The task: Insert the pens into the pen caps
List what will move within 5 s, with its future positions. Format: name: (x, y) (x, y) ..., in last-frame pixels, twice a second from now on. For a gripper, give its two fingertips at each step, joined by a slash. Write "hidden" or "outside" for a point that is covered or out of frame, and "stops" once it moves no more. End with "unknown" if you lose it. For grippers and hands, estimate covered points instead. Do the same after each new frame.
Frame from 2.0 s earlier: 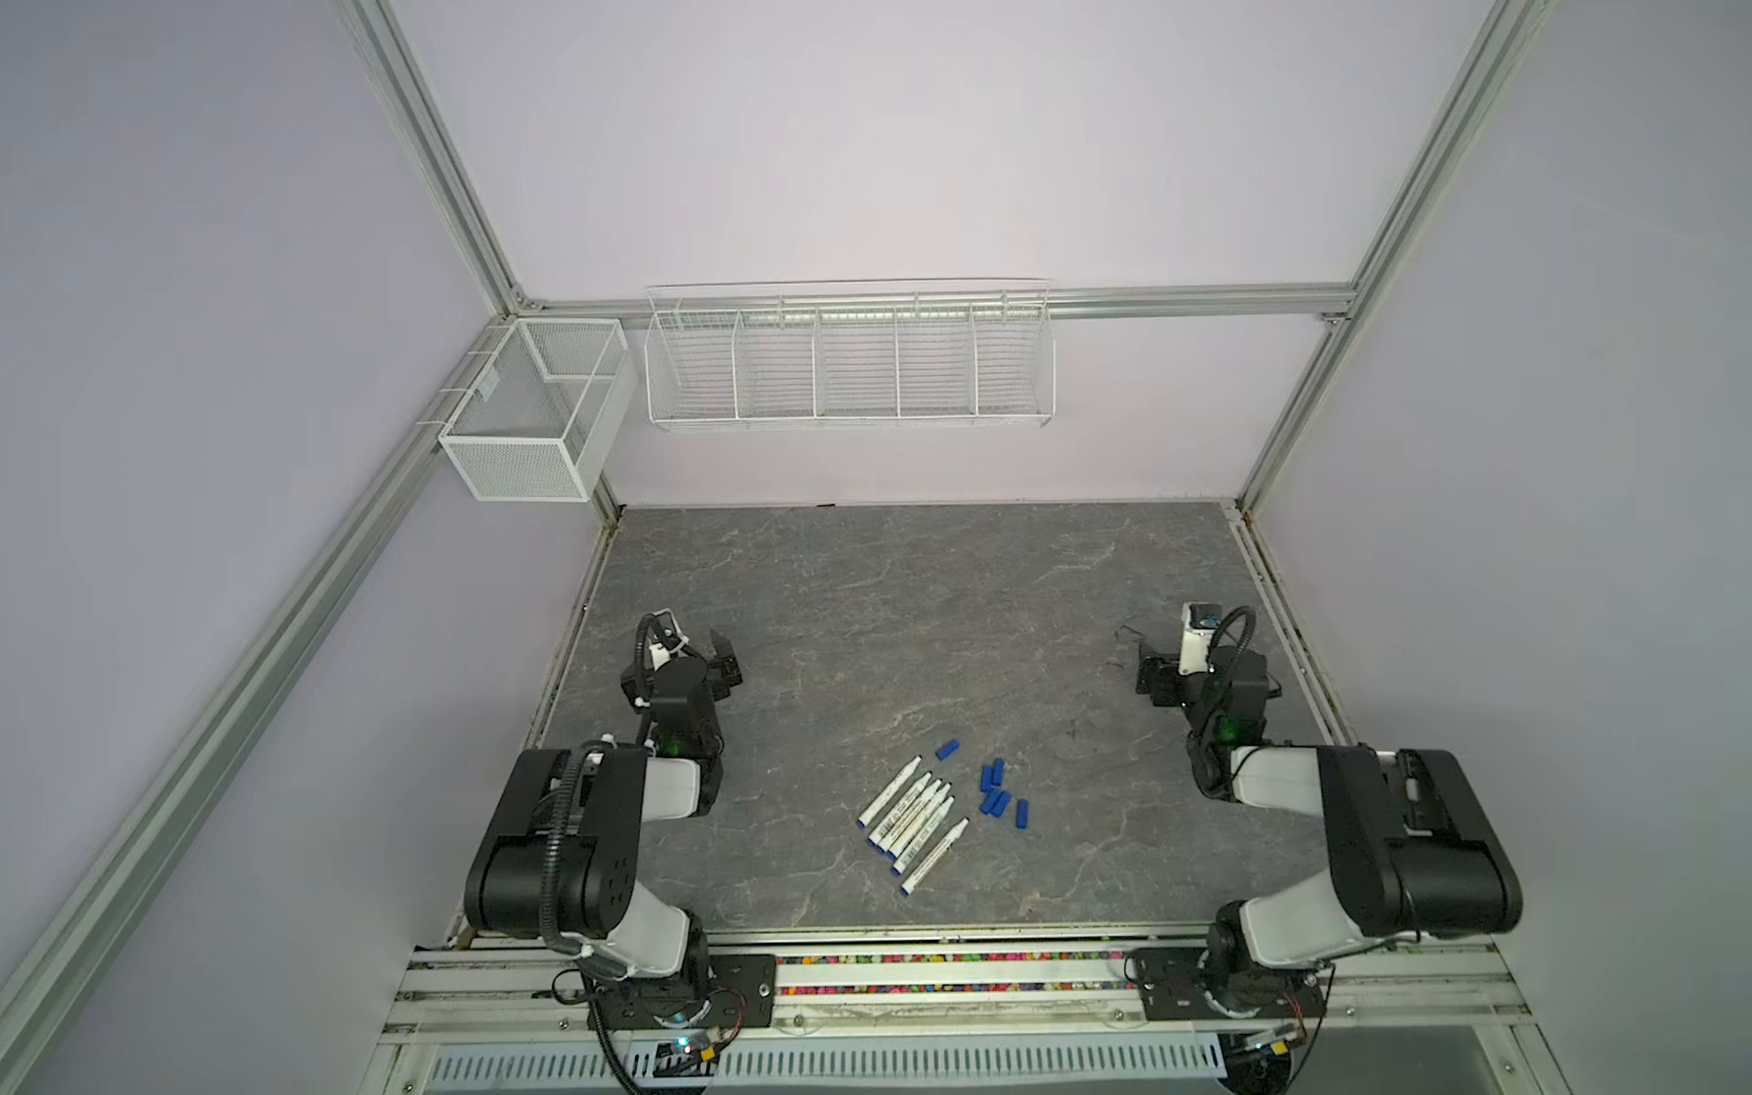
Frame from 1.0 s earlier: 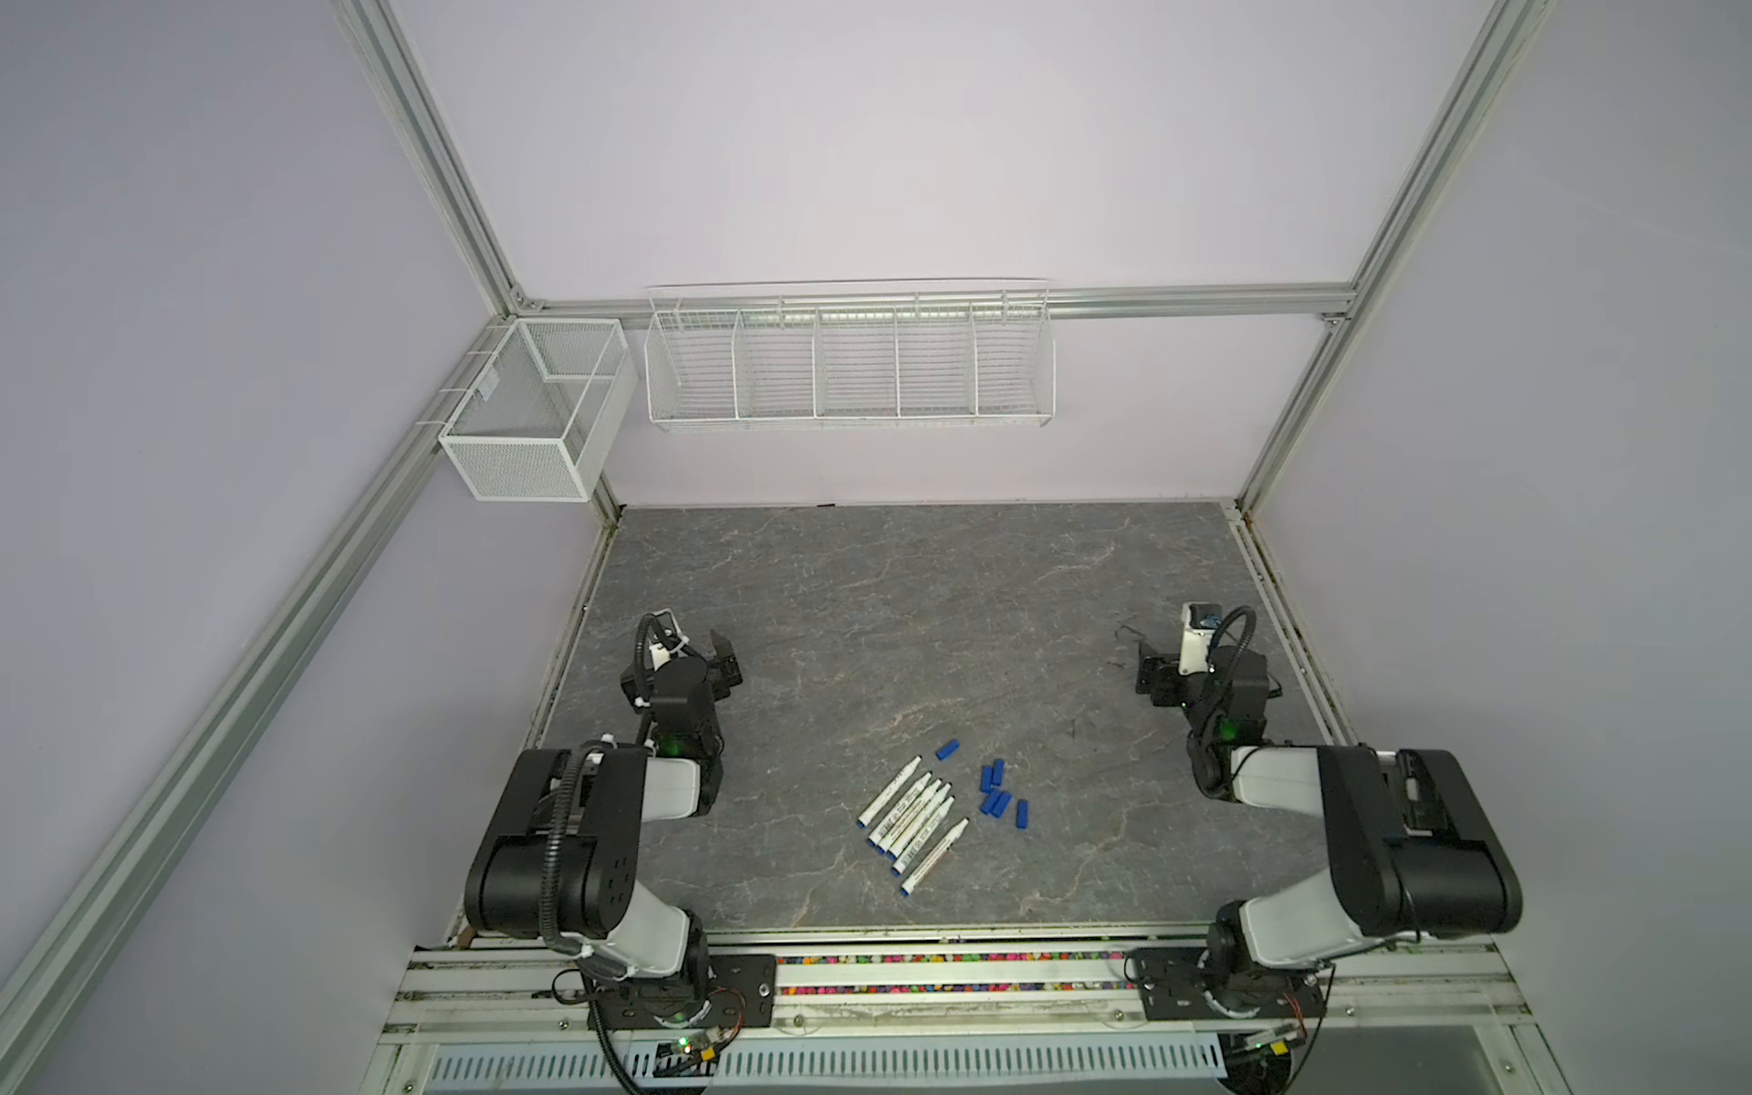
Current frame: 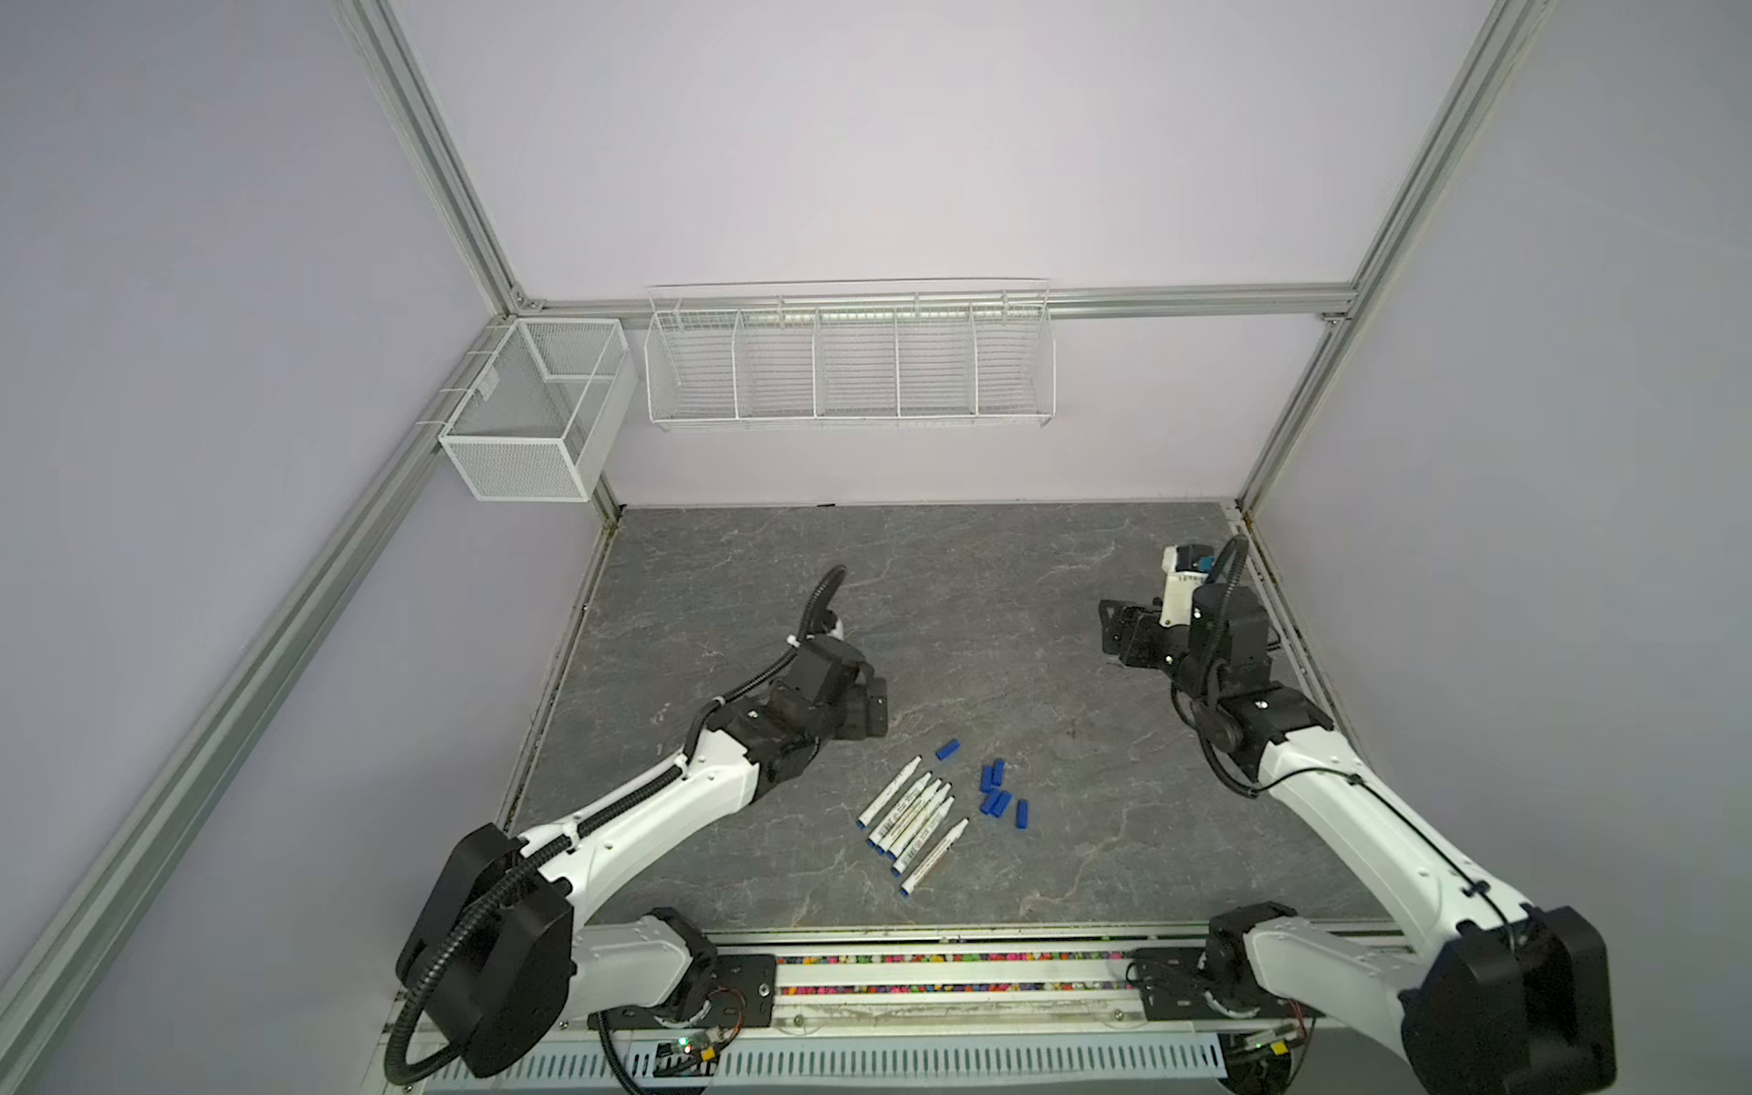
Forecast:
white marker pen: (890, 791) (890, 791) (890, 791) (890, 788) hidden (920, 690) (921, 697) (925, 709) (925, 712) (927, 707) (893, 689)
robot's left gripper: (809, 693)/(878, 695) (855, 776)/(904, 790) (856, 777)/(897, 789) (871, 787)/(880, 790) (888, 759)/(893, 760) (916, 703)/(920, 704) (918, 708)/(923, 709) (925, 717)/(930, 718) (913, 712)/(942, 718) (939, 713)/(944, 715) (893, 702)/(900, 702)
robot's right gripper: (1103, 603)/(1155, 610) (1108, 620)/(1162, 628) (1108, 625)/(1162, 633) (1108, 626)/(1162, 634) (1053, 643)/(1101, 643) (926, 683)/(958, 670) (915, 673)/(937, 666) (911, 677)/(924, 673) (915, 679)/(919, 678) (919, 673)/(923, 672) (935, 685)/(966, 678)

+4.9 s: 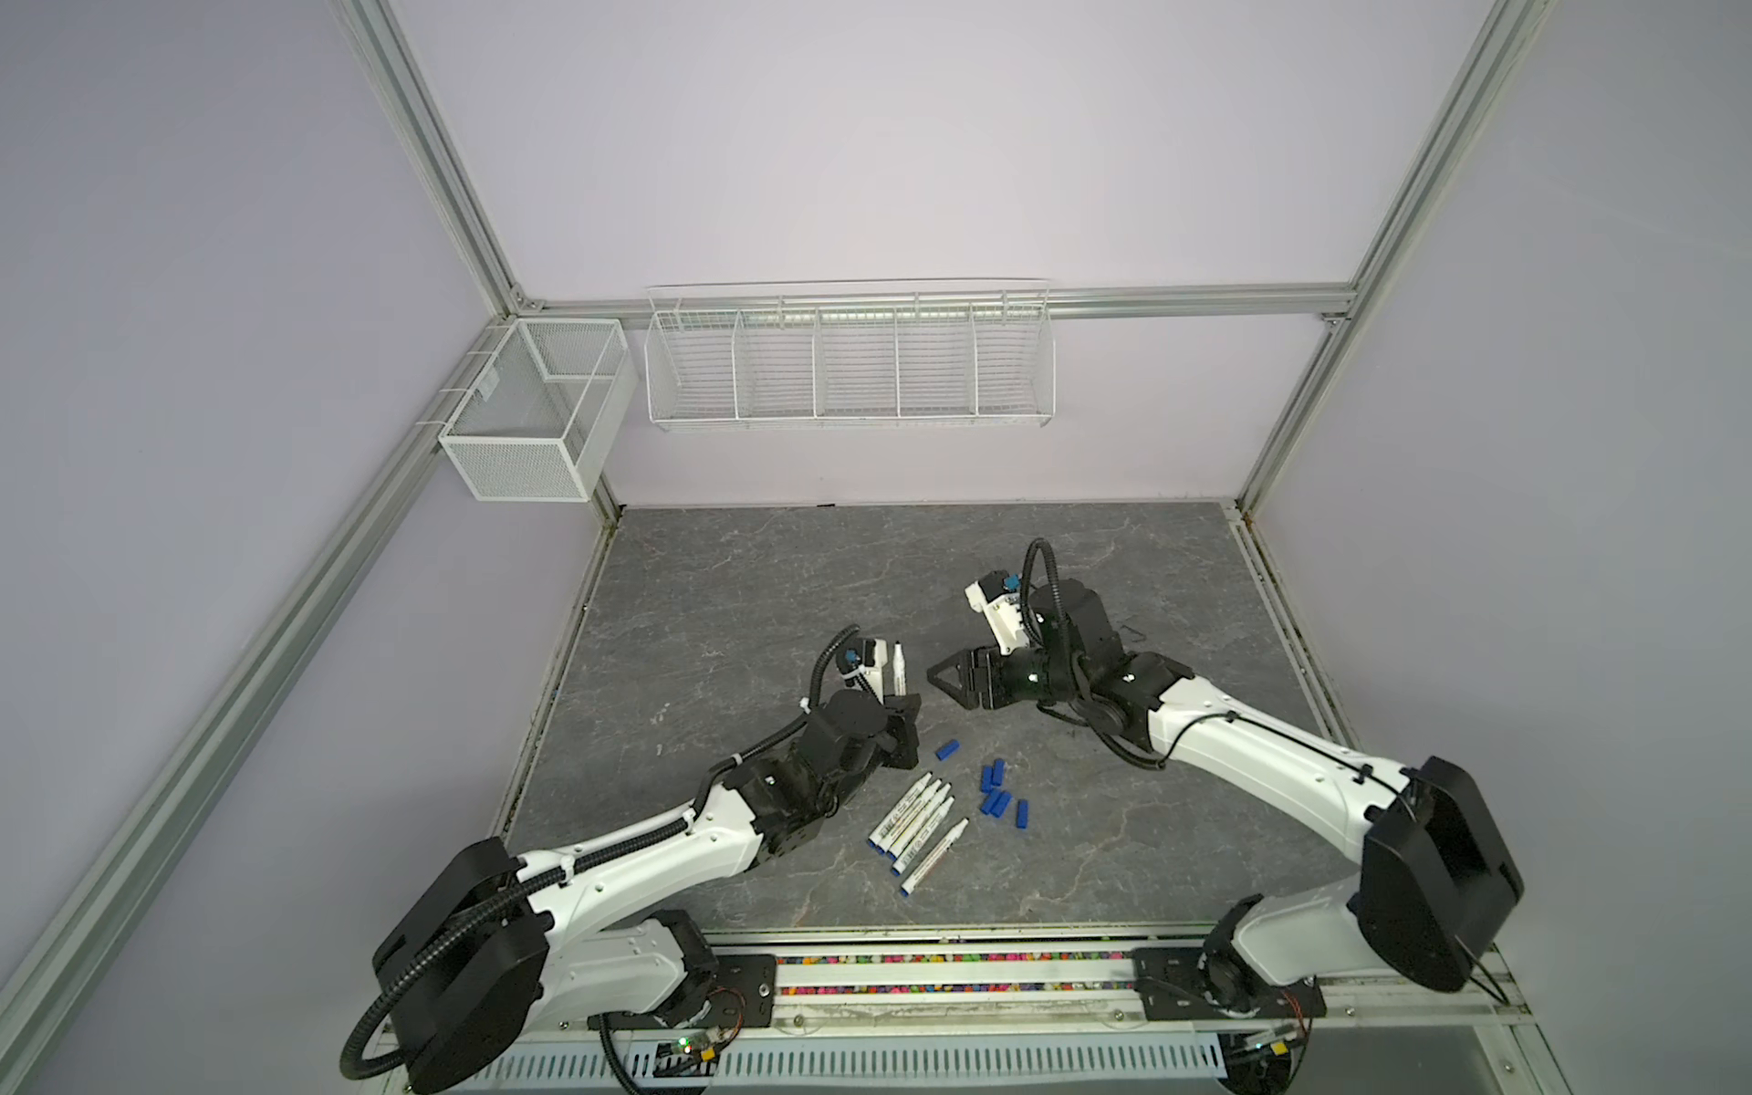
white marker pen: (901, 687) (862, 695) (857, 698) (857, 698) (857, 698) (860, 701) (864, 701) (882, 704) (925, 707) (953, 709) (958, 709)
blue pen cap: (947, 747) hidden hidden hidden hidden hidden (947, 753) (965, 719) (978, 677) (968, 667) (966, 665)
robot's left gripper: (908, 700)/(915, 701) (866, 705)/(873, 704) (859, 708)/(866, 707) (858, 711)/(865, 710) (858, 711)/(865, 710) (860, 714)/(867, 713) (863, 717)/(870, 716) (871, 716)/(879, 715) (934, 727)/(941, 728) (961, 733)/(967, 735) (963, 731)/(969, 734)
robot's right gripper: (928, 674)/(957, 668) (934, 749)/(968, 735) (927, 760)/(962, 746) (931, 766)/(966, 752) (939, 765)/(973, 752) (936, 757)/(959, 749) (936, 750)/(951, 744) (946, 738)/(953, 736) (969, 654)/(973, 653) stops

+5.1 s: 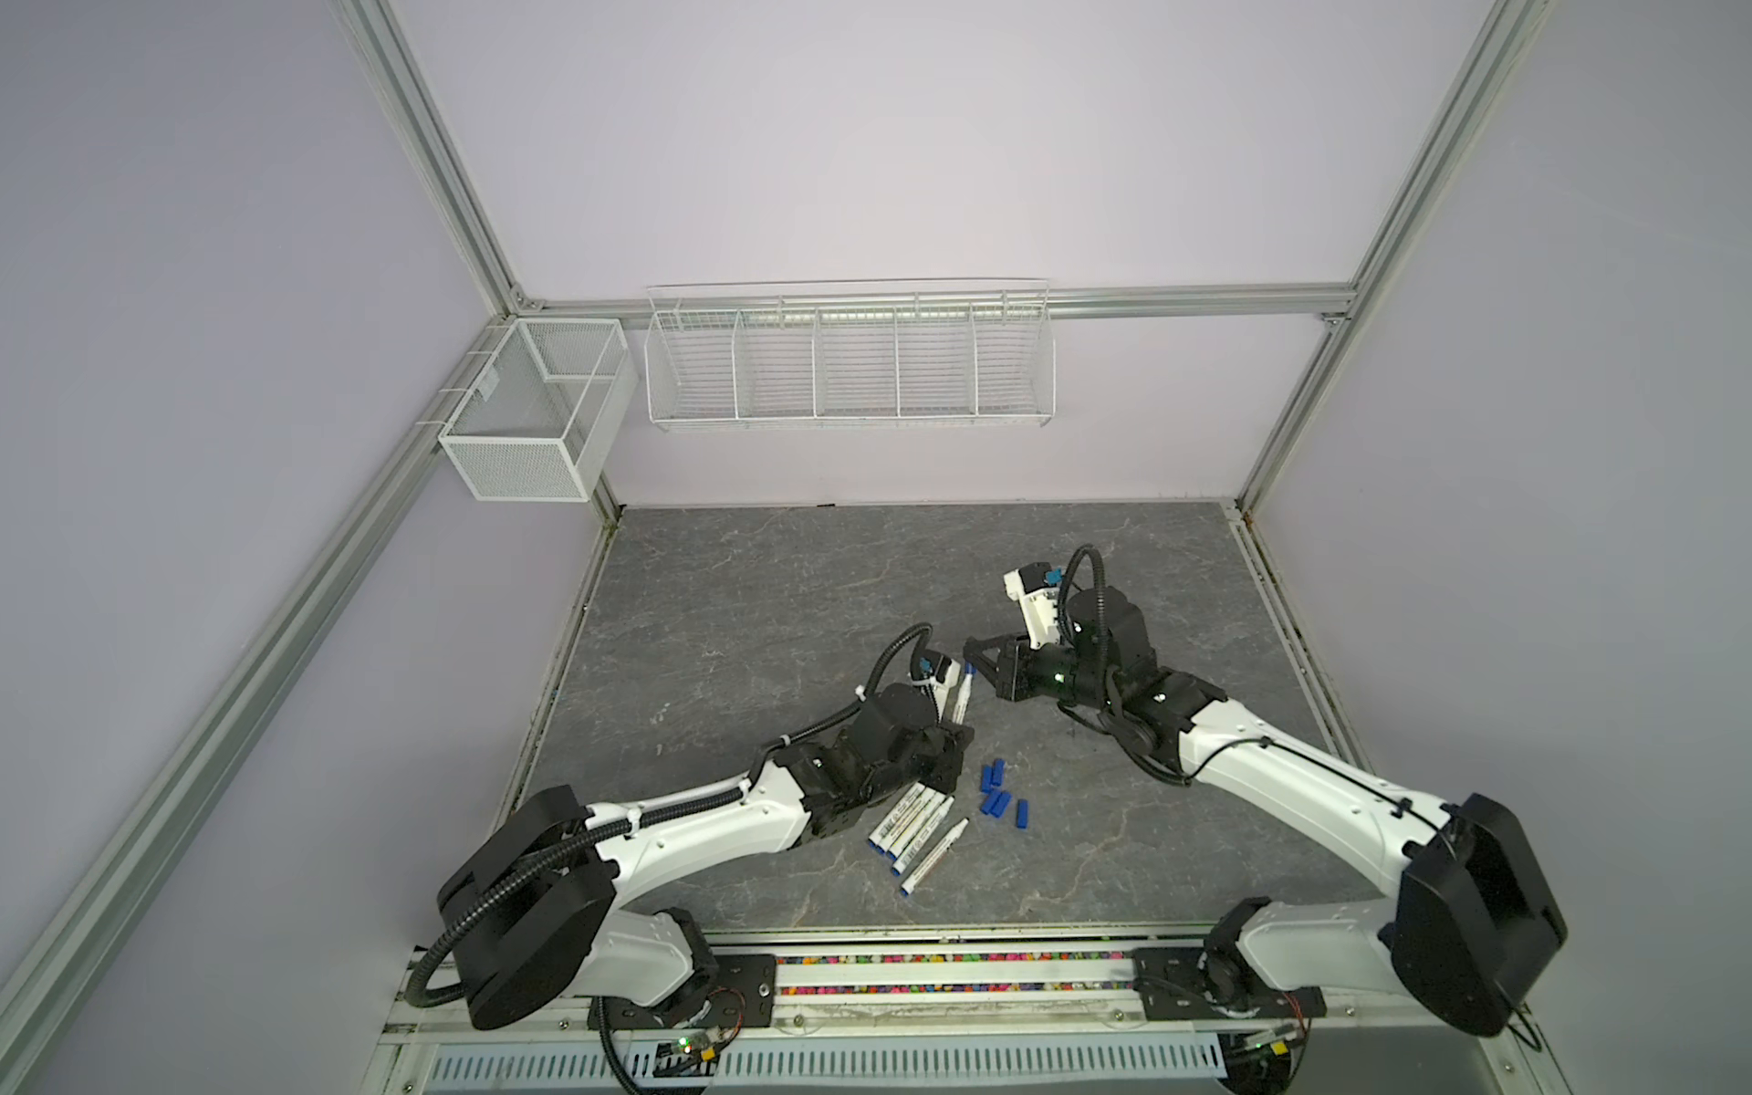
white marker pen: (958, 709) (953, 712) (960, 720) (963, 733) (948, 741) (939, 736) (953, 680) (964, 663) (974, 673) stops
blue pen cap: (966, 665) (961, 673) (969, 679) (975, 694) (961, 702) (951, 697) (956, 639) (965, 623) (977, 634) stops
robot's left gripper: (962, 732)/(969, 734) (960, 725)/(966, 728) (967, 732)/(973, 735) (974, 744)/(980, 748) (959, 746)/(966, 750) (944, 751)/(950, 755) (968, 666)/(975, 668) (974, 686)/(981, 688) stops
robot's right gripper: (965, 650)/(970, 650) (958, 659)/(962, 658) (968, 671)/(971, 669) (979, 690)/(982, 688) (961, 701)/(965, 698) (960, 703)/(964, 702) (999, 765)/(1003, 764) (997, 699)/(1021, 690) (966, 665)/(987, 659) (963, 672)/(977, 668) (965, 670)/(972, 668)

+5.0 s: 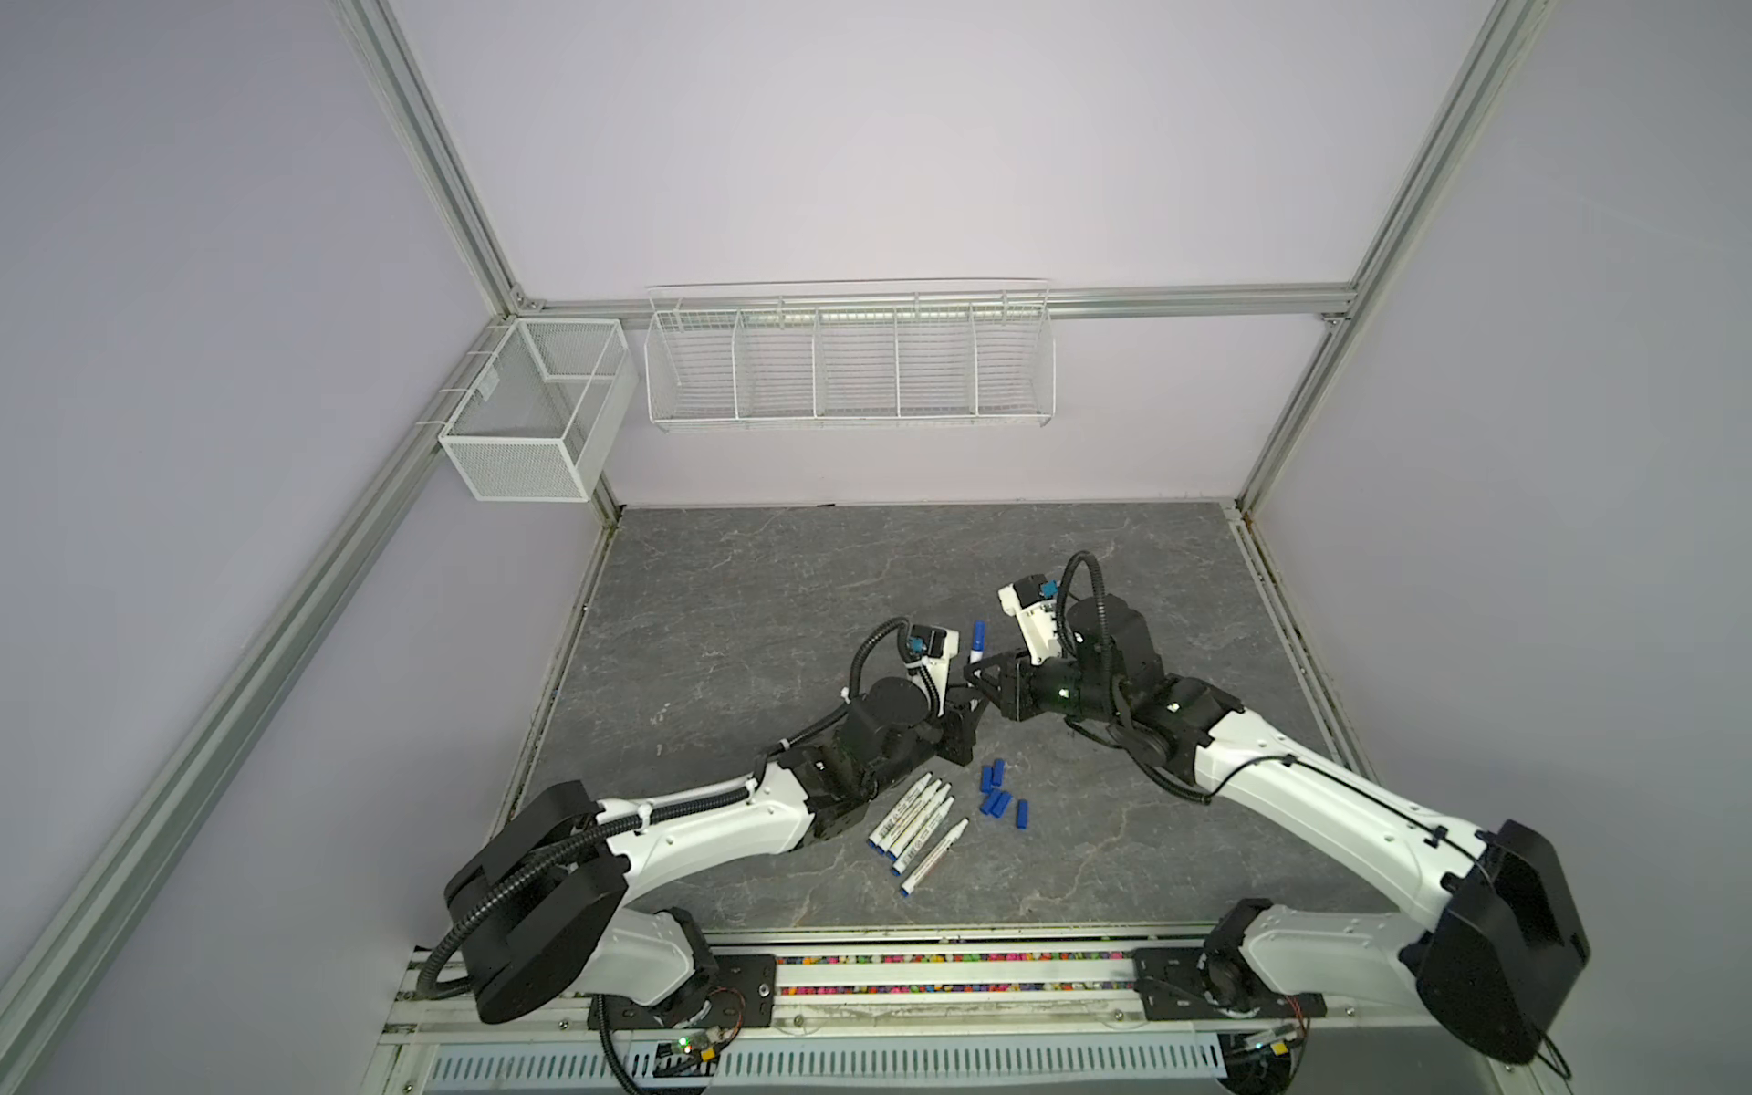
white marker pen: (975, 673) (1042, 700) (1071, 717) stops
blue pen cap: (977, 635) (1045, 660) hidden hidden (1059, 679) (1059, 679) (1059, 679) (1059, 679) (1059, 679) hidden hidden
white marker pen: (901, 808) (901, 808) (901, 808) (901, 808) (901, 808) (901, 808) (901, 808) hidden (909, 787) (952, 721) (963, 714)
robot's left gripper: (979, 690)/(990, 694) (964, 690)/(1002, 702) (950, 691)/(993, 702) (947, 694)/(990, 705) (924, 704)/(970, 715) (864, 774)/(907, 786) (865, 798)/(903, 811) (871, 803)/(894, 812) (889, 784)/(893, 785) (957, 715)/(961, 716) (961, 714)/(964, 716)
robot's right gripper: (966, 670)/(973, 668) (1046, 677)/(1054, 679) (1067, 700)/(1075, 702) (1054, 701)/(1084, 706) (1063, 680)/(1096, 686) (1083, 672)/(1114, 678) (1086, 671)/(1116, 677) (1085, 672)/(1114, 677) (1063, 669)/(1092, 675) (962, 684)/(984, 680) (953, 690)/(968, 687)

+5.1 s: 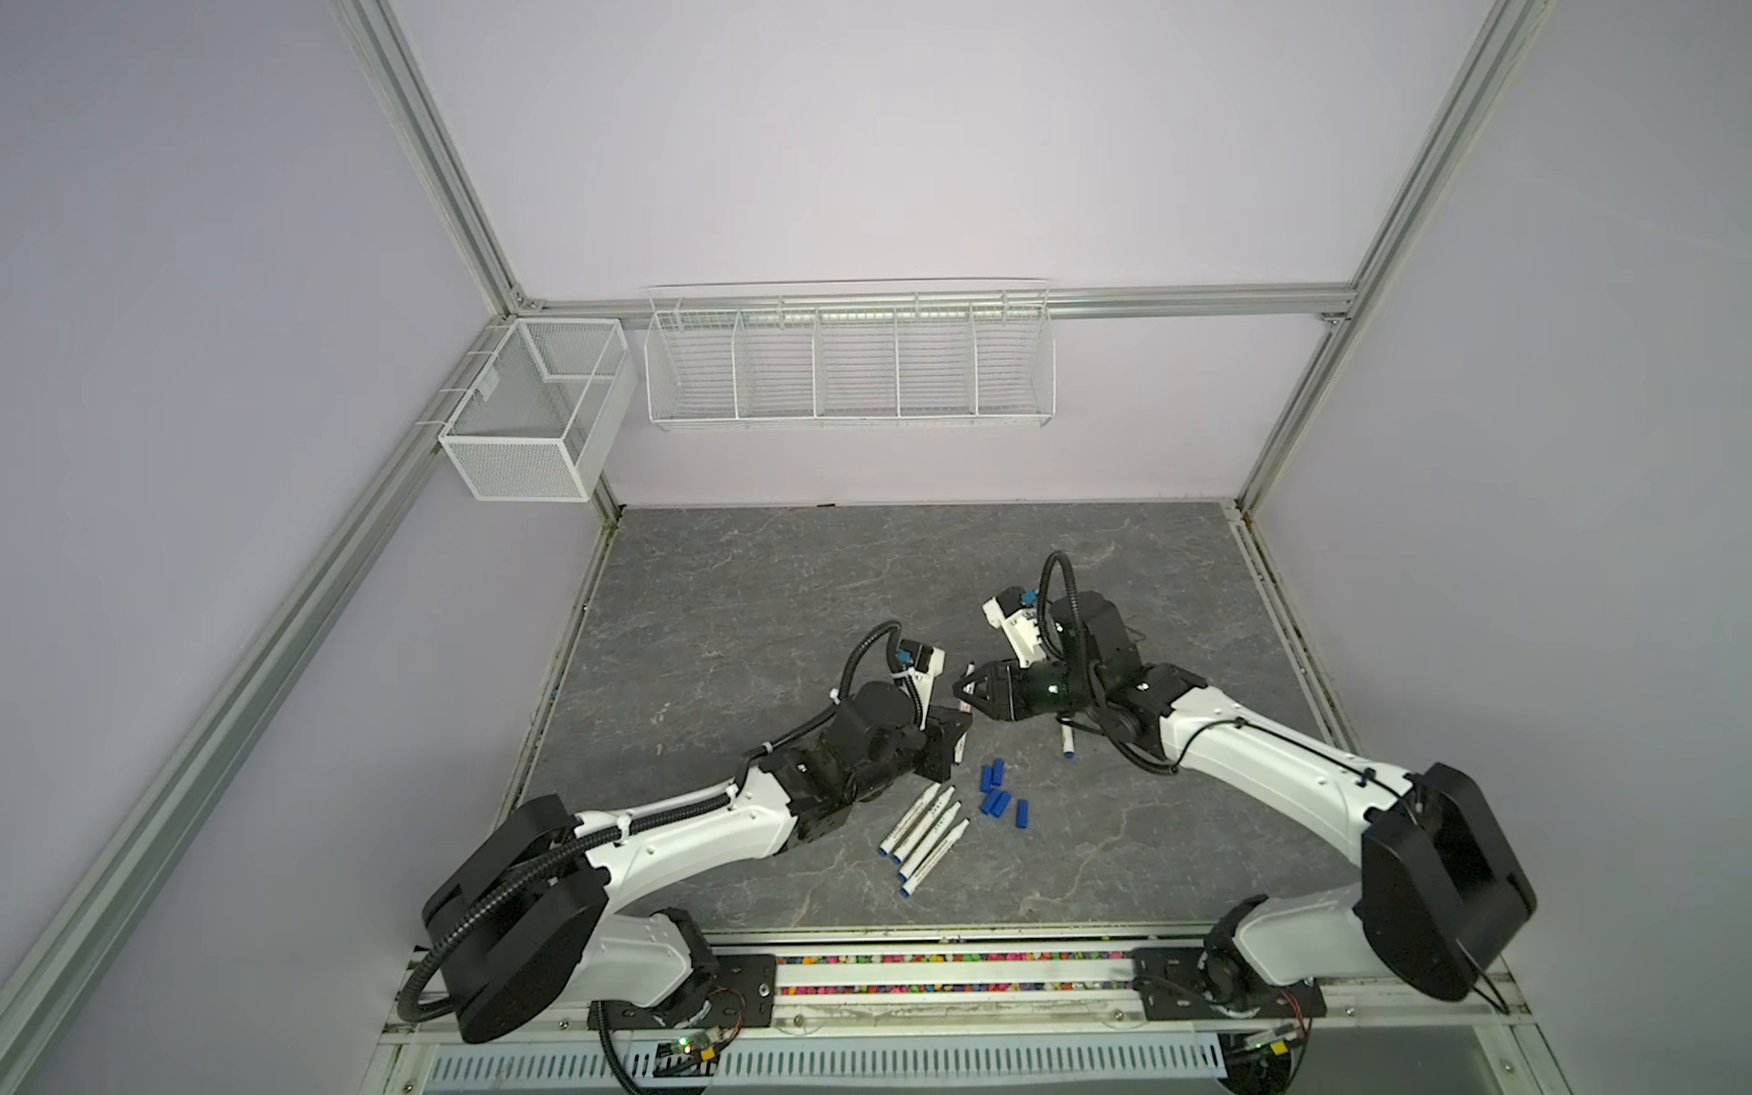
white marker pen: (964, 714) (966, 718) (963, 710) (947, 701) (916, 696) (912, 698) (914, 699) (925, 704) (961, 717) stops
blue pen cap: (1021, 813) (1021, 813) (1021, 813) (1021, 813) (1021, 813) hidden hidden hidden hidden (975, 671) (973, 677)
robot's left gripper: (962, 717)/(966, 719) (957, 718)/(979, 725) (969, 721)/(978, 724) (952, 715)/(959, 716) (922, 708)/(929, 708) (916, 709)/(924, 710) (916, 709)/(924, 709) (930, 716)/(938, 717) (967, 729)/(974, 731) stops
robot's right gripper: (953, 689)/(966, 687) (952, 686)/(958, 685) (949, 687)/(954, 686) (969, 701)/(992, 695) (1011, 807)/(1039, 793) (1011, 825)/(1038, 810) (1022, 812)/(1037, 804) (1033, 760)/(1040, 757) (999, 655)/(1005, 654) (968, 657)/(973, 656) (962, 663)/(968, 662)

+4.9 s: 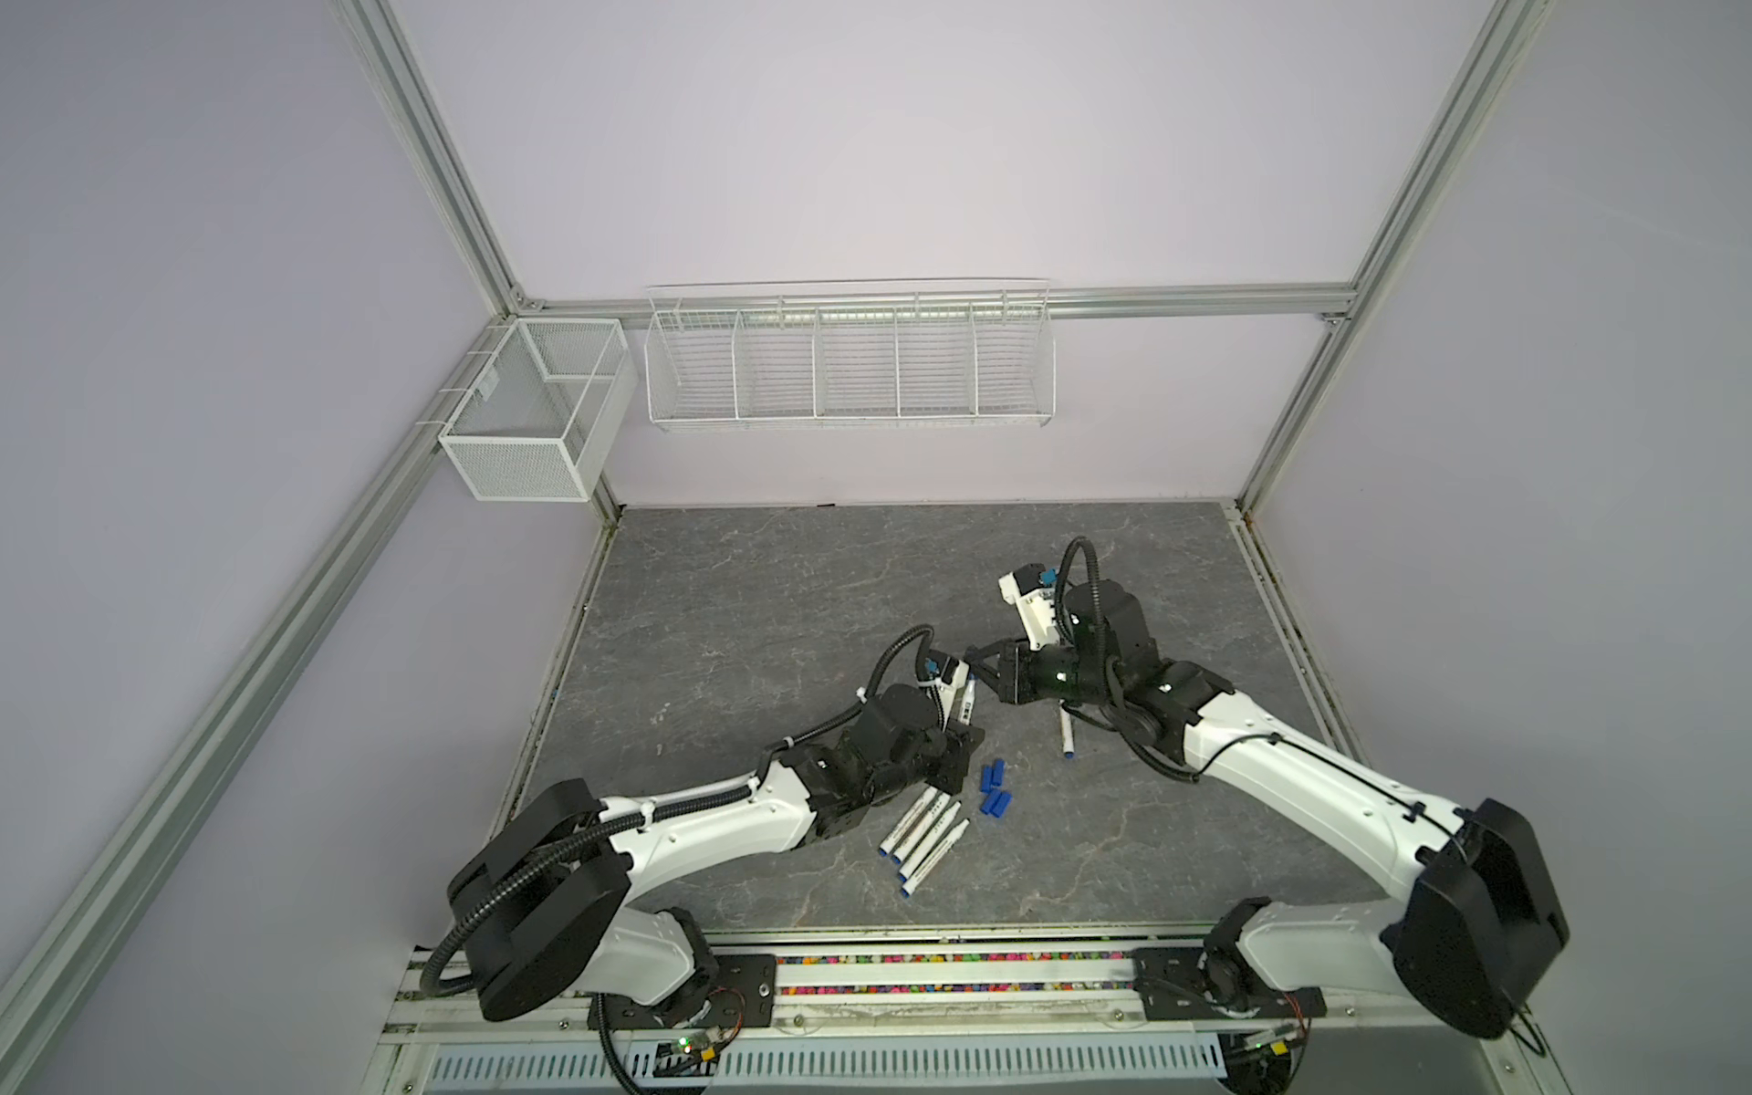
white marker pen: (966, 723) (966, 731) (972, 745) (974, 746) (965, 756) (958, 758) (958, 756) (963, 744) (966, 733) stops
blue pen cap: (972, 673) (977, 687) (983, 706) (988, 710) (985, 720) (983, 723) (983, 723) (987, 710) (989, 698) stops
robot's left gripper: (973, 732)/(980, 735) (976, 736)/(983, 739) (982, 751)/(988, 754) (983, 753)/(990, 757) (972, 764)/(979, 769) (965, 763)/(971, 769) (962, 766)/(968, 773) (957, 763)/(962, 770) (969, 737)/(975, 744) stops
robot's right gripper: (964, 660)/(970, 659) (967, 676)/(972, 675) (980, 697)/(985, 696) (986, 702)/(990, 701) (986, 717)/(990, 716) (983, 722)/(986, 721) (983, 728)/(986, 728) (984, 748)/(986, 748) (989, 754)/(992, 753) (1004, 695)/(1020, 687) (992, 688)/(1007, 682)

